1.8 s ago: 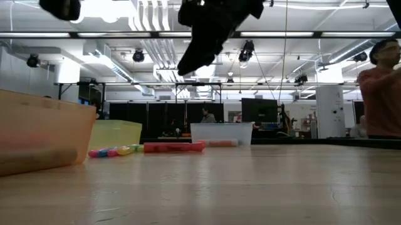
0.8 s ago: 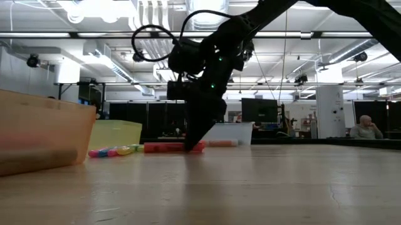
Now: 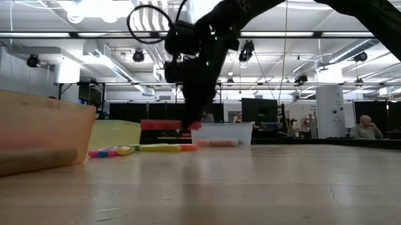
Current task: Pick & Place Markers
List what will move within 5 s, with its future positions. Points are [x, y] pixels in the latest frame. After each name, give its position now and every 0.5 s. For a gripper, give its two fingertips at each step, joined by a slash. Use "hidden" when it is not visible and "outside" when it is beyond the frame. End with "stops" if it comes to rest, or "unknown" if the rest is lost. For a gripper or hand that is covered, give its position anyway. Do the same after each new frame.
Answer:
red marker: [170, 125] [145, 45] hidden hidden hidden hidden hidden hidden hidden hidden hidden
robot's right gripper: [184, 129]/[185, 130] [154, 29]/[155, 32] outside outside outside outside outside outside outside outside outside

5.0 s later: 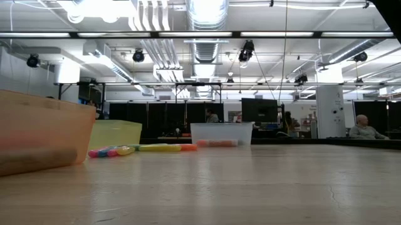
robot's left gripper: outside [103, 1]/outside [11, 72]/[22, 65] outside/[11, 99] [110, 50]/[122, 37] [125, 71]/[133, 62] [131, 117]/[137, 112] [129, 139]/[135, 137] [123, 144]/[129, 143] [128, 148]/[133, 147] [126, 153]/[130, 152]
robot's right gripper: outside outside/[181, 8] outside/[188, 14] outside/[189, 13] [198, 20]/[195, 31] [196, 51]/[199, 64] [177, 40]/[186, 55] [174, 36]/[183, 51] [171, 34]/[180, 49] stops

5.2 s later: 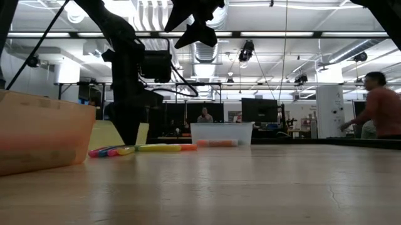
orange highlighter: [184, 148] [184, 148] [184, 148] [184, 148] [184, 148] [184, 148] [184, 148] [184, 148] [181, 117] [179, 86] [176, 54]
robot's left gripper: [129, 151]/[132, 150] [138, 143]/[138, 143] [138, 113]/[138, 113] [140, 52]/[140, 52] [139, 31]/[139, 31] [144, 25]/[146, 16] [144, 25]/[147, 16] [149, 20]/[151, 11] [149, 19]/[151, 10] [150, 19]/[152, 10] [157, 7]/outside
robot's right gripper: [167, 32]/[176, 47] [167, 32]/[175, 47] [176, 38]/[184, 53] [178, 83]/[183, 90] [182, 127]/[184, 127] [185, 139]/[188, 138] [188, 145]/[187, 142] [189, 153]/[187, 151] [189, 154]/[188, 154] [182, 117]/[182, 118] [172, 28]/[173, 30]

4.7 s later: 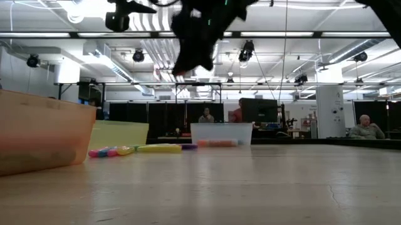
orange highlighter: [179, 73] [174, 40] [169, 8] hidden hidden [154, 12] [121, 59] [106, 94] [105, 115] hidden hidden
robot's left gripper: [154, 15]/[156, 6] [157, 5]/outside [157, 3]/outside outside outside [156, 4]/[157, 1] [120, 57]/[121, 56] [111, 96]/[113, 96] [109, 120]/[112, 120] [108, 120]/[112, 121] [115, 97]/[120, 95]
robot's right gripper: [174, 80]/[174, 81] [169, 7]/[170, 9] outside outside outside outside/[167, 7] [167, 2]/[173, 17] outside/[171, 14] outside/[170, 10] outside/[171, 11] [168, 18]/[175, 31]

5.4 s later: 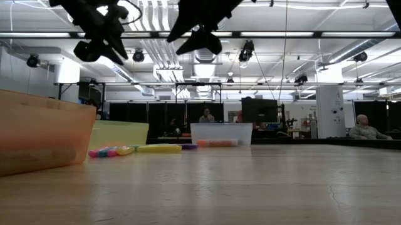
purple highlighter: [183, 147] [183, 147] [183, 147] [183, 147] [183, 147] [181, 139] [172, 102] [162, 64] [154, 31] [151, 16] [149, 3]
robot's left gripper: [121, 68]/[125, 63] [135, 10]/[136, 2] outside outside outside outside outside outside [137, 2]/outside [140, 6]/outside [141, 5]/outside
robot's right gripper: [168, 40]/[176, 52] [180, 81]/[189, 88] [187, 108]/[194, 111] [187, 133]/[194, 135] [184, 143]/[190, 143] [186, 150]/[191, 150] [186, 146]/[187, 147] [169, 98]/[170, 99] [156, 27]/[157, 28] [151, 10]/[152, 12] [149, 1]/[150, 3]

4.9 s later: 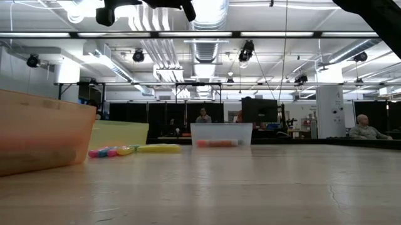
purple highlighter: [149, 3] [149, 1] [149, 1] [142, 9] [126, 57] [111, 105] hidden hidden hidden hidden hidden
robot's left gripper: [141, 5]/outside outside outside [141, 9]/[141, 7] [120, 68]/[122, 68] [110, 111]/[112, 111] [112, 120]/[117, 120] [118, 99]/[124, 97] [131, 41]/[135, 33] outside outside
robot's right gripper: [150, 3]/[151, 4] outside/[149, 0] outside outside/[155, 12] outside/[157, 11] outside/[157, 10] outside/[156, 9] [158, 12]/[164, 25] [170, 63]/[171, 72] [165, 105]/[167, 110] [169, 130]/[168, 132]

